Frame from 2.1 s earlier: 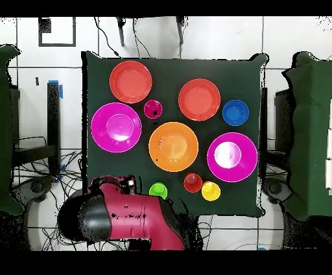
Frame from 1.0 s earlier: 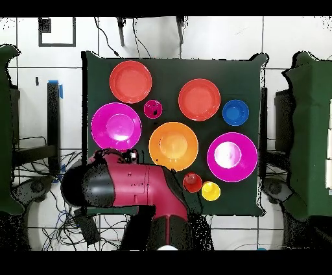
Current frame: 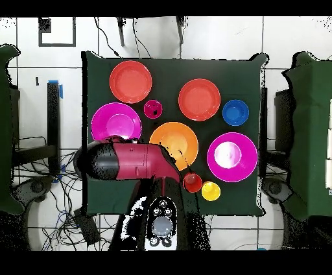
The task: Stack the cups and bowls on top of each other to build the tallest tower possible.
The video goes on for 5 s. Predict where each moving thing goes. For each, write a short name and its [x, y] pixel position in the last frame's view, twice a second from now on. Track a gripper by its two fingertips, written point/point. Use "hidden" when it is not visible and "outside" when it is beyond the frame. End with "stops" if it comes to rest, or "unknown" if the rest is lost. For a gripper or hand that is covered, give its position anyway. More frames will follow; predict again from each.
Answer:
gripper: [122, 141]/[133, 141] [121, 140]/[132, 139] [117, 152]/[127, 151] [119, 156]/[129, 156] [128, 151]/[138, 151] [141, 137]/[151, 139] [144, 121]/[155, 122] [146, 107]/[157, 108] [150, 96]/[161, 97] [154, 91]/[164, 92] [154, 91]/[164, 92]

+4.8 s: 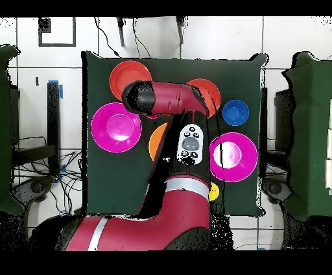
gripper: [154, 91]/[165, 92] [154, 92]/[164, 93] [154, 94]/[164, 95] [154, 96]/[164, 97] [154, 102]/[164, 103] [155, 111]/[164, 112] [155, 117]/[164, 118] [155, 121]/[164, 122] [159, 119]/[161, 119] [160, 116]/[160, 116] [160, 116]/[160, 116]

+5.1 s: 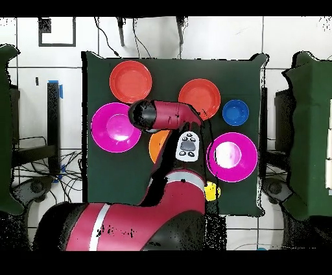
gripper: [160, 116]/[160, 116] [165, 110]/[165, 110] [172, 103]/[172, 103] [171, 103]/[171, 103] [171, 105]/[171, 105] [170, 105]/[170, 105] [174, 103]/[174, 103] [186, 110]/[186, 110] [185, 123]/[185, 123] [176, 126]/[176, 126] [171, 130]/[171, 130]

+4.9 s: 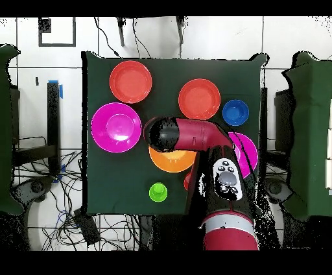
gripper: [171, 130]/[171, 130] [171, 130]/[171, 130] [171, 131]/[171, 131] [171, 133]/[171, 133] [170, 144]/[170, 144] [170, 153]/[170, 153] [172, 155]/[172, 155] [175, 156]/[175, 156] stops

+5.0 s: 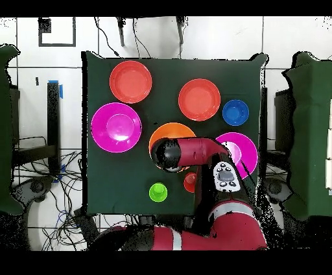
gripper: [176, 154]/[176, 154] [175, 154]/[175, 154] [174, 153]/[175, 153] [169, 153]/[179, 153] [169, 153]/[179, 153] [170, 151]/[180, 151] [173, 147]/[183, 147] [175, 145]/[185, 145] [177, 141]/[188, 141] [179, 130]/[190, 130] [181, 119]/[192, 120]

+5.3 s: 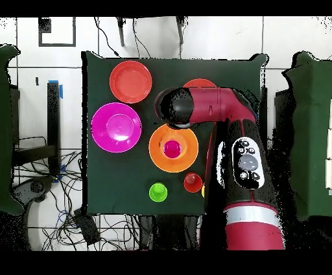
gripper: [182, 108]/[193, 109] [181, 100]/[192, 100] [180, 99]/[191, 99] [175, 101]/[185, 101] [173, 101]/[184, 101] [175, 104]/[185, 104] [172, 110]/[182, 110] [166, 103]/[177, 102] [167, 98]/[178, 98] [169, 98]/[180, 98] [171, 104]/[180, 104]

